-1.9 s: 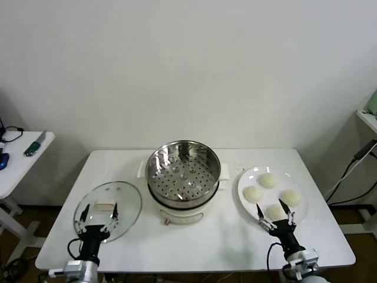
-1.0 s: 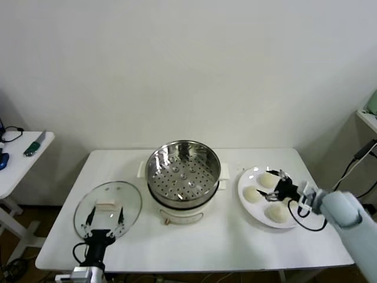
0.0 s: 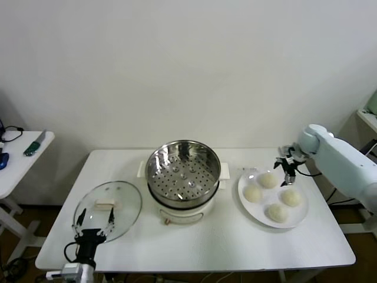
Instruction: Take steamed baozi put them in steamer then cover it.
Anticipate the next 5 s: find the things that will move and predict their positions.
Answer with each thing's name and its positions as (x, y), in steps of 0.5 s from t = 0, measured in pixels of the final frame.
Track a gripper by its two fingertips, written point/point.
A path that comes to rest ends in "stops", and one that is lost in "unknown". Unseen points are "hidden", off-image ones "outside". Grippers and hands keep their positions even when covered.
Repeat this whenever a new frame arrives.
white baozi: (268, 180) (268, 180) (267, 179) (269, 176) (271, 173) (240, 150) (207, 133) (187, 150) (186, 161) stops
robot's left gripper: (85, 208)/(111, 207) (83, 209)/(110, 207) (82, 211)/(109, 210) (81, 213)/(107, 212) (81, 213)/(107, 212) (80, 216)/(107, 215) stops
robot's right gripper: (277, 169)/(283, 187) (270, 170)/(276, 187) (267, 171)/(274, 188) (268, 174)/(273, 189) (268, 165)/(274, 179) (241, 135)/(252, 147) (198, 132)/(214, 139) (179, 152)/(197, 153) (180, 162)/(198, 163) (181, 159)/(201, 161) (195, 135)/(214, 146)

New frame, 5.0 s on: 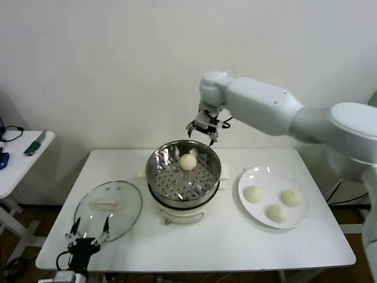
white baozi: (253, 194) (253, 194) (253, 194) (252, 194) (252, 194) (253, 188) (240, 154) (204, 144) (178, 147) (174, 159) (170, 171)
robot's left gripper: (79, 217)/(106, 216) (81, 214)/(108, 212) (78, 214)/(106, 212) (78, 216)/(106, 214) (79, 217)/(107, 215) (81, 219)/(108, 217) (86, 218)/(113, 215) (87, 213)/(115, 213) (87, 210)/(115, 210) (87, 208)/(115, 209) (85, 207)/(113, 207)
robot's right gripper: (195, 135)/(214, 146) (238, 143)/(247, 162) (256, 173)/(263, 191) (257, 185)/(262, 203) (253, 187)/(258, 203) (254, 184)/(258, 198) (244, 148)/(246, 163) (203, 127)/(204, 142) (175, 148)/(177, 164) (170, 168)/(173, 183) (174, 163)/(178, 181)

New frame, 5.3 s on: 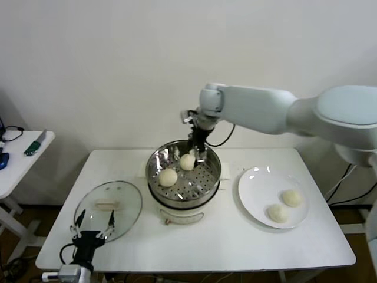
white baozi: (277, 213) (277, 213) (277, 213) (277, 213) (276, 213) (268, 196) (243, 165) (211, 165) (188, 184) (187, 192) (187, 192)
robot's left gripper: (84, 208)/(112, 209) (83, 210)/(111, 210) (81, 216)/(108, 216) (80, 218)/(108, 218) (80, 220)/(108, 219) (80, 219)/(108, 219) (81, 220)/(109, 220) (79, 221)/(107, 221) stops
robot's right gripper: (192, 149)/(197, 168) (242, 159)/(249, 178) (272, 190)/(281, 209) (277, 204)/(287, 224) (275, 206)/(284, 223) (270, 196)/(279, 211) (243, 157)/(259, 168) (197, 154)/(216, 158) (180, 185)/(200, 184) (177, 192)/(200, 191) (186, 166)/(210, 170)

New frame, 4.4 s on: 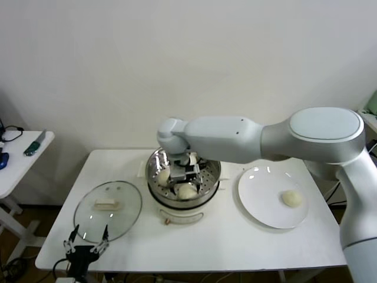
white baozi: (291, 198) (291, 198) (291, 198) (291, 198) (291, 198) (290, 198) (287, 187) (255, 162) (213, 144) (201, 163) (201, 175)
robot's left gripper: (78, 224)/(106, 224) (79, 223)/(107, 223) (82, 220)/(110, 220) (80, 222)/(109, 223) (80, 226)/(109, 226) (81, 224)/(109, 225) (83, 222)/(111, 223) (92, 217)/(119, 218) (98, 212)/(125, 215) stops
robot's right gripper: (177, 193)/(200, 191) (181, 173)/(205, 175) (228, 148)/(244, 164) (276, 168)/(285, 187) (291, 185)/(299, 204) (291, 190)/(297, 207) (290, 186)/(294, 200) (264, 145)/(266, 160) (218, 136)/(220, 151) (205, 155)/(207, 170) (204, 165)/(206, 182)

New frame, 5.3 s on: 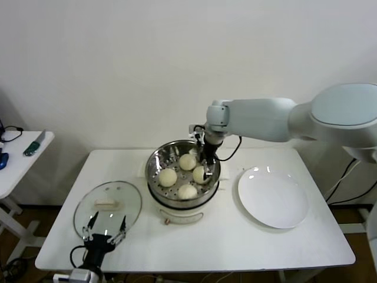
glass lid with cream handle: (108, 212) (108, 212) (108, 212) (108, 212) (108, 212) (108, 212) (108, 212) (108, 212) (99, 207) (91, 201) (82, 196)
robot's left gripper: (97, 211)/(124, 215) (94, 209)/(121, 212) (94, 206)/(121, 209) (89, 199)/(116, 204) (87, 192)/(107, 205) (101, 195)/(107, 210) (104, 190)/(107, 205) (106, 183)/(107, 198) (107, 184)/(108, 194) (105, 187)/(105, 189) (87, 176)/(88, 177)
robot's right gripper: (204, 162)/(206, 180) (204, 144)/(207, 163) (205, 127)/(199, 147) (229, 122)/(214, 138) (254, 142)/(235, 151) (274, 172)/(254, 178) (279, 189)/(259, 195) (281, 197)/(260, 203) (278, 201)/(258, 208) (277, 202)/(256, 209) (278, 195)/(258, 203)

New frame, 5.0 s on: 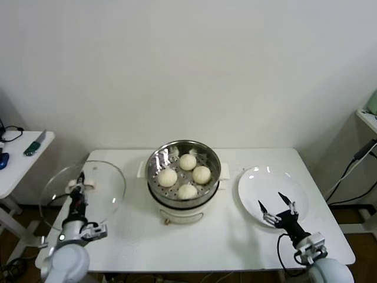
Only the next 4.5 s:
glass lid with cream handle: (82, 196) (85, 177) (125, 168) (160, 163) (179, 167) (182, 169) stops
robot's left gripper: (87, 176)/(88, 177) (78, 154)/(78, 156) (112, 143)/(113, 144) (152, 137)/(152, 138) (176, 140)/(176, 142) (184, 143)/(184, 145) (182, 146)/(182, 147) (181, 146)/(181, 148) (174, 143)/(176, 154) (160, 146)/(168, 164)
robot's right gripper: (278, 195)/(258, 203) (276, 183)/(256, 191) (270, 179)/(251, 187) (278, 181)/(258, 189) (284, 184)/(264, 192) (285, 186)/(265, 193) (285, 184)/(265, 191) (284, 184)/(264, 191) (285, 183)/(265, 190) (290, 181)/(269, 186)

